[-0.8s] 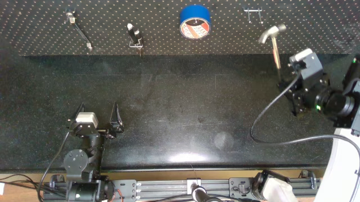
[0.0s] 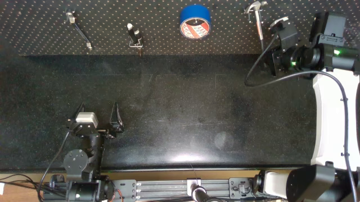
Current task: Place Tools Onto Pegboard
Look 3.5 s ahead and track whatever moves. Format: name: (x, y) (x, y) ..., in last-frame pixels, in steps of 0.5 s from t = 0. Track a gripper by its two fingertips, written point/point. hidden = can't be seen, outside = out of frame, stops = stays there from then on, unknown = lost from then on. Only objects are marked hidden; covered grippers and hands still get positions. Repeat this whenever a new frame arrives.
claw hammer: (259, 25) (255, 26) (252, 27) stops
right gripper: (260, 56)/(263, 51) (258, 53)/(260, 48) (249, 57)/(256, 46) (248, 71)/(263, 63) (247, 85)/(270, 80) (246, 99)/(277, 97) stops

